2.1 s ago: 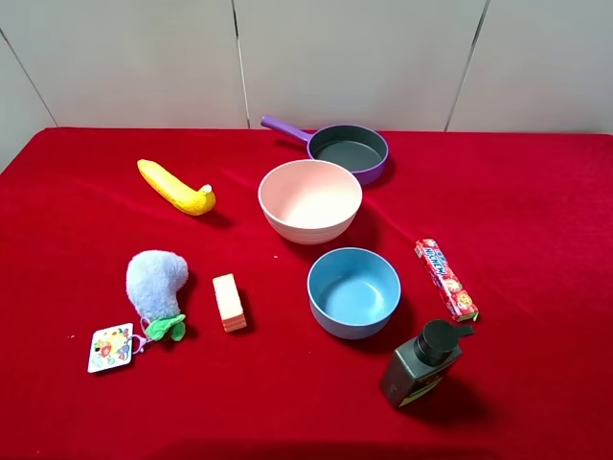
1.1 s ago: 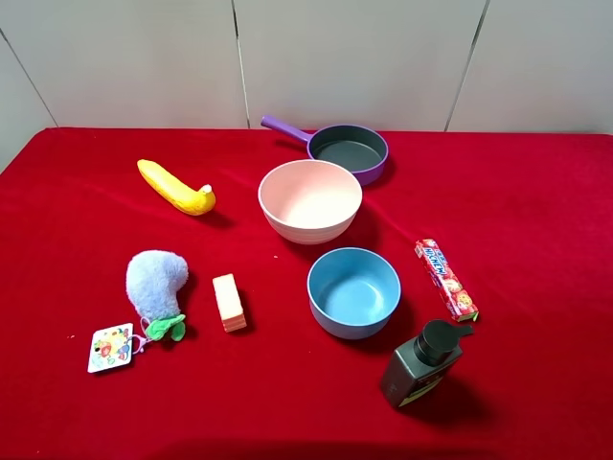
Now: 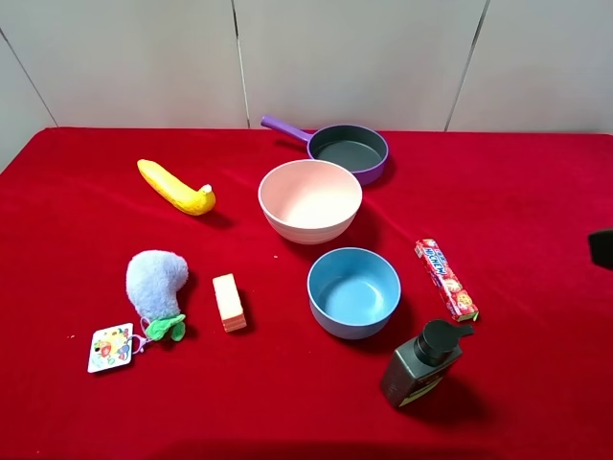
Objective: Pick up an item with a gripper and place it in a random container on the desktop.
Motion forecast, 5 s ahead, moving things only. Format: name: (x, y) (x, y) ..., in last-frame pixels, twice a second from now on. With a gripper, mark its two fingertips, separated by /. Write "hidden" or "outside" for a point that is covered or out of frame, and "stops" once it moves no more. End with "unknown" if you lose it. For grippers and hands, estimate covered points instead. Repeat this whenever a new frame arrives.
black robot gripper: (589, 240)/(611, 153) (568, 241)/(609, 146) (508, 314)/(524, 213) (467, 354)/(453, 244) (443, 360)/(420, 262) (461, 407)/(431, 309) (451, 400)/(417, 311) (440, 399)/(405, 315) (441, 399)/(402, 319) (439, 398)/(404, 327) (428, 378)/(414, 345)

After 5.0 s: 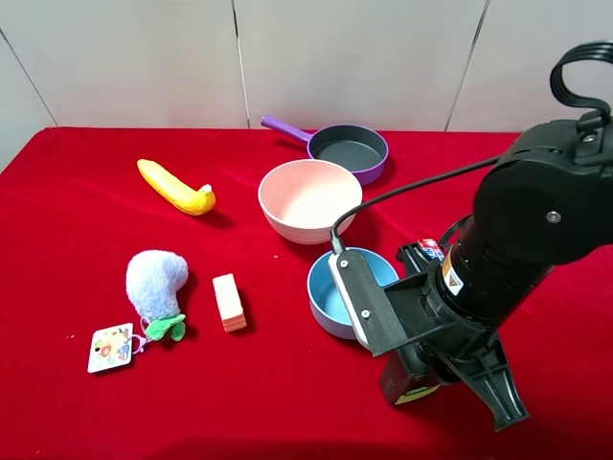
dark pump bottle: (421, 362) (424, 365) (432, 362) (439, 342) (442, 303) (418, 247) (390, 196) (361, 145) (336, 128) (321, 155) (317, 171)
black robot gripper: (428, 378)/(414, 345) (431, 380)/(416, 348) (440, 377)/(424, 344) (450, 358)/(433, 323) (452, 318)/(437, 281) (423, 261)/(421, 228) (386, 201)/(396, 178) (349, 141)/(371, 127) (320, 121)/(348, 112) (307, 150)/(333, 140) (303, 166)/(329, 157)

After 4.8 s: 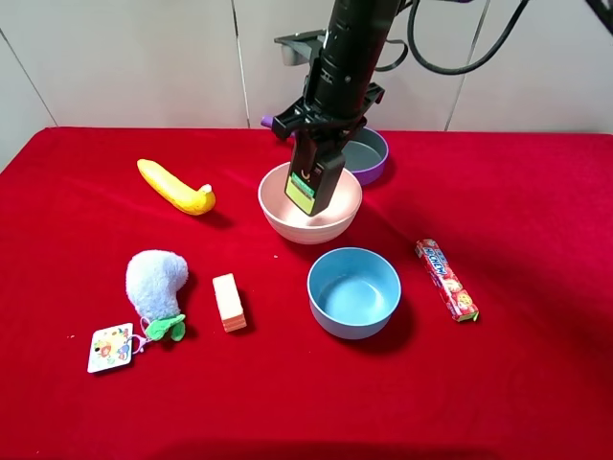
dark pump bottle: (316, 169) (318, 176) (319, 185) (313, 190) stops
black robot gripper: (303, 164)/(329, 154) (305, 171)/(330, 162) (303, 177)/(336, 165) (293, 182)/(344, 155) (307, 153)/(364, 120) (337, 99)/(405, 67) (401, 103)/(483, 72) outside outside outside outside

